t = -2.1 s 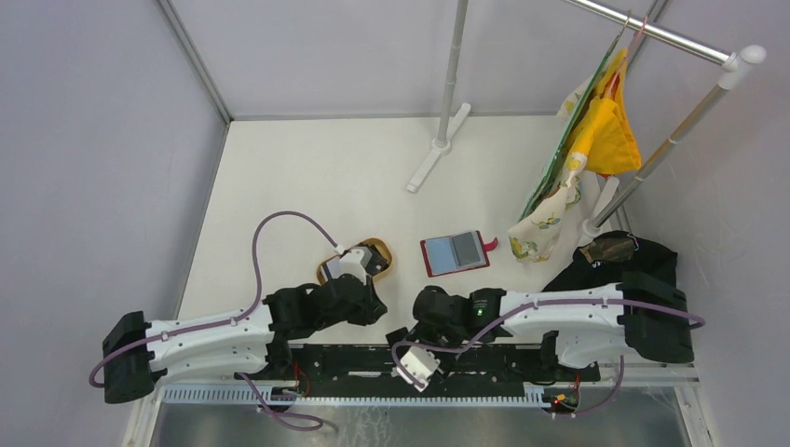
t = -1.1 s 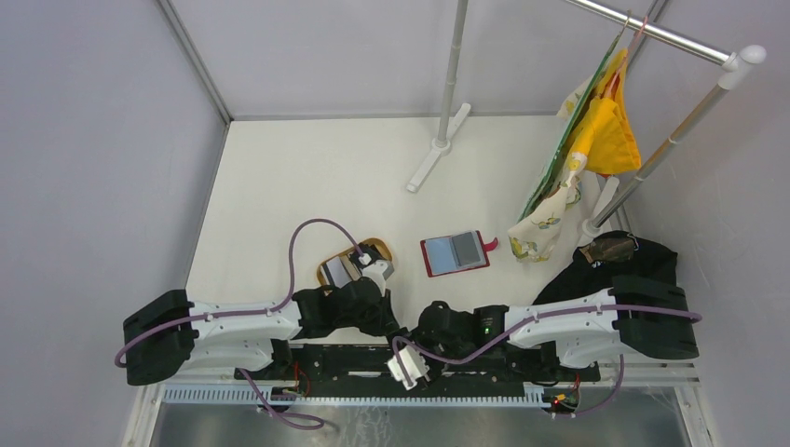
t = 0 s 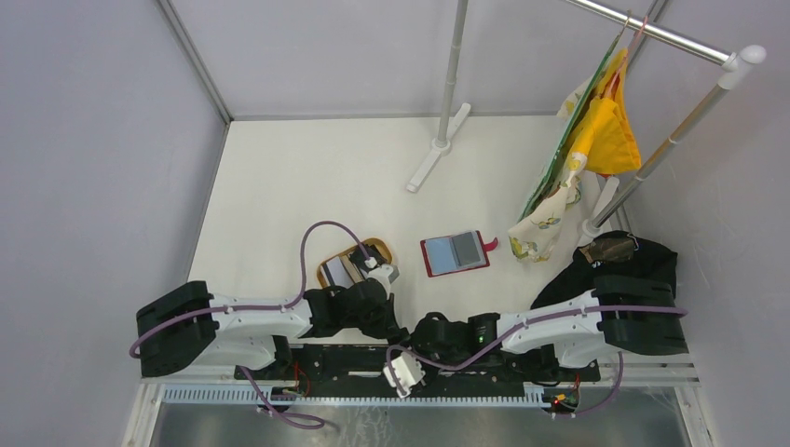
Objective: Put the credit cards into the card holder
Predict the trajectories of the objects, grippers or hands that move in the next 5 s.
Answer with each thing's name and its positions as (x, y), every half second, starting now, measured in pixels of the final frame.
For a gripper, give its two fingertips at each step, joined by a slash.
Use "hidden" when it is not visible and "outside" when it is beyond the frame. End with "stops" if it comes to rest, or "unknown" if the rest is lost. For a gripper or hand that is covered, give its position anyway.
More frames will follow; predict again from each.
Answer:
robot's left gripper: (398, 331)/(398, 331) (401, 332)/(401, 332) (398, 333)/(398, 333) (399, 333)/(399, 333) (398, 333)/(398, 333) (397, 320)/(397, 321) (385, 311)/(391, 312) (391, 316)/(396, 318) (395, 323)/(399, 325) stops
robot's right gripper: (414, 366)/(403, 346) (412, 363)/(406, 353) (412, 362)/(408, 356) (408, 355)/(406, 350) (405, 343)/(404, 340) (406, 356)/(402, 346) (408, 360)/(401, 345) stops

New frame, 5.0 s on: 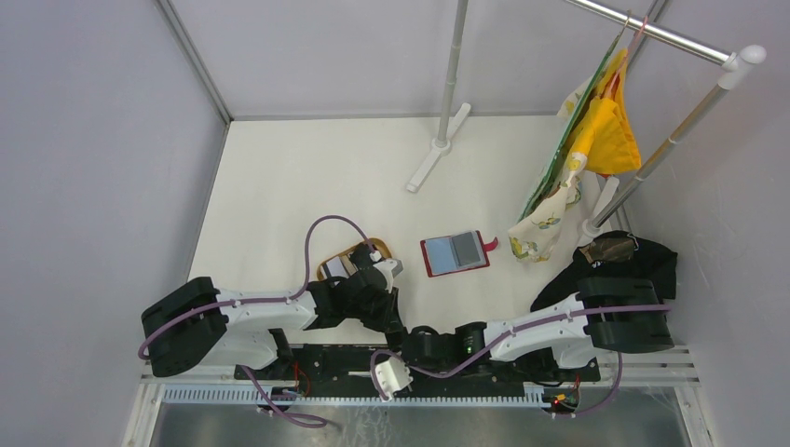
black credit card: (396, 337) (396, 335) (395, 333) (395, 332) hidden hidden (430, 296) (433, 297) (435, 298) (436, 298) (424, 307)
robot's left gripper: (398, 326)/(401, 328) (398, 325)/(401, 326) (394, 322)/(398, 323) (393, 322)/(397, 323) (393, 321)/(397, 322) (391, 271)/(409, 278) (402, 263)/(421, 286) (414, 280)/(426, 298) (427, 284)/(433, 294) (434, 287)/(436, 292) (421, 300)/(421, 300)
robot's right gripper: (406, 363)/(400, 348) (405, 359)/(399, 345) (403, 351)/(398, 336) (401, 342)/(397, 330) (399, 335)/(399, 335) (420, 308)/(420, 308) (440, 290)/(440, 290) (438, 286)/(438, 286) (440, 291)/(440, 291) (440, 290)/(440, 290) (448, 282)/(441, 259)

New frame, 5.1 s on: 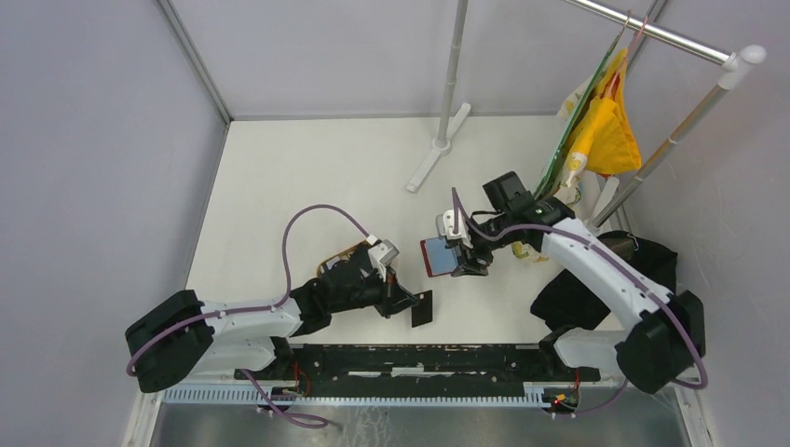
black credit card: (422, 309) (433, 257) (409, 231) (371, 214) (348, 210) (335, 209) (330, 210) (347, 214) (398, 230) (427, 239) (437, 243)
oval wooden tray with cards: (354, 267) (354, 267) (354, 267) (354, 267) (353, 268) (343, 256) (334, 243) stops
mint patterned cloth on green hanger: (564, 159) (566, 154) (569, 148) (567, 151) (567, 149) (564, 151) (562, 157) (561, 157) (566, 150) (572, 143) (569, 140)
robot's left gripper: (419, 299)/(419, 299) (429, 245)/(429, 245) (399, 217)/(399, 217) (361, 207)/(361, 207) (339, 205)/(339, 205) (327, 206)/(327, 206) (320, 209)/(320, 209) (332, 208)/(332, 208) (393, 227)/(393, 227) (420, 233)/(420, 233) (431, 236)/(431, 236)
robot's right gripper: (451, 274)/(445, 248) (464, 235)/(482, 211) (444, 290)/(436, 263) (412, 299)/(407, 293) (379, 290)/(377, 287) (357, 280)/(356, 278) (351, 264)/(350, 261) (421, 257)/(421, 253) (468, 240)/(471, 233) (477, 245)/(483, 234) (480, 246)/(487, 236)

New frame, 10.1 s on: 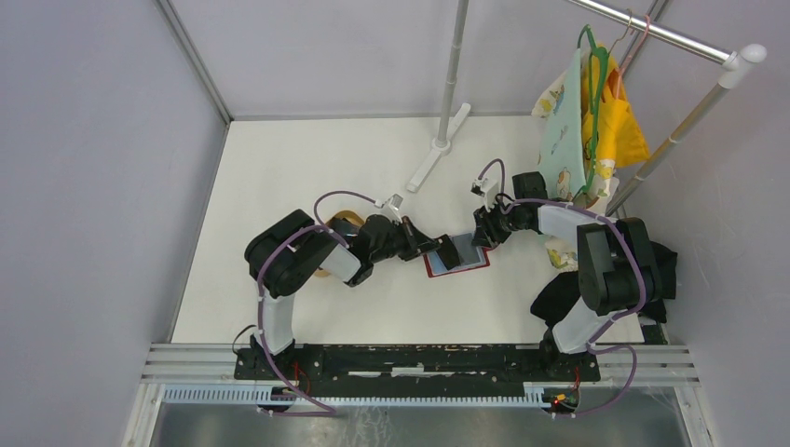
robot's left gripper: (440, 244)/(440, 244) (440, 247)/(440, 247) (443, 248)/(443, 248) (445, 248)/(445, 248) (448, 247)/(448, 247) (451, 246)/(451, 246) (452, 246)/(452, 246) stops
robot's right gripper: (472, 243)/(479, 236) (471, 243)/(477, 235) (471, 242)/(477, 235) (470, 242)/(476, 235) (470, 242)/(476, 235) (470, 242)/(476, 234) (476, 233)/(484, 222) (446, 271)/(446, 271) (445, 260)/(445, 260) (449, 257)/(449, 256) (452, 251)/(452, 251)

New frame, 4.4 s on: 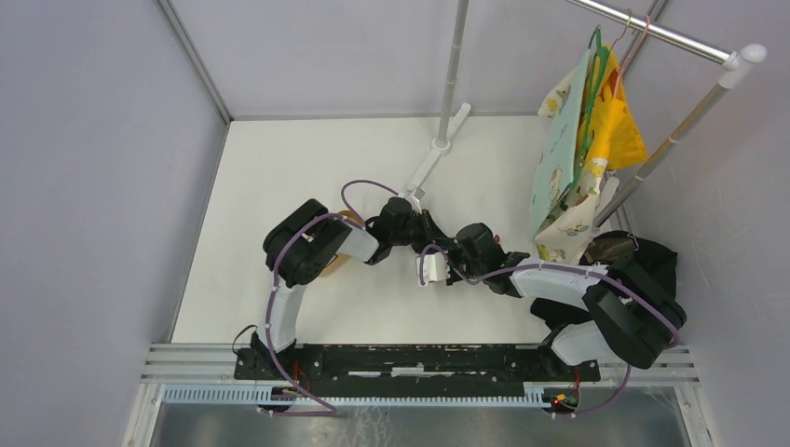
robot's left gripper: (453, 246)/(454, 246) (453, 247)/(456, 245) (453, 246)/(458, 244) (454, 246)/(458, 244) (454, 247)/(459, 244) (450, 245)/(459, 241) (433, 244)/(444, 241) (413, 235)/(426, 236) (394, 237)/(419, 238) (401, 267)/(424, 266) (409, 266)/(432, 262)
robot's right gripper: (448, 257)/(448, 257) (451, 252)/(451, 252) (451, 252)/(451, 251) (448, 259)/(448, 258) (454, 254)/(454, 253) (455, 250)/(455, 248) (461, 240)/(461, 236) (459, 245)/(461, 236) (464, 244)/(468, 234) (466, 248)/(472, 240) (465, 247)/(470, 240)

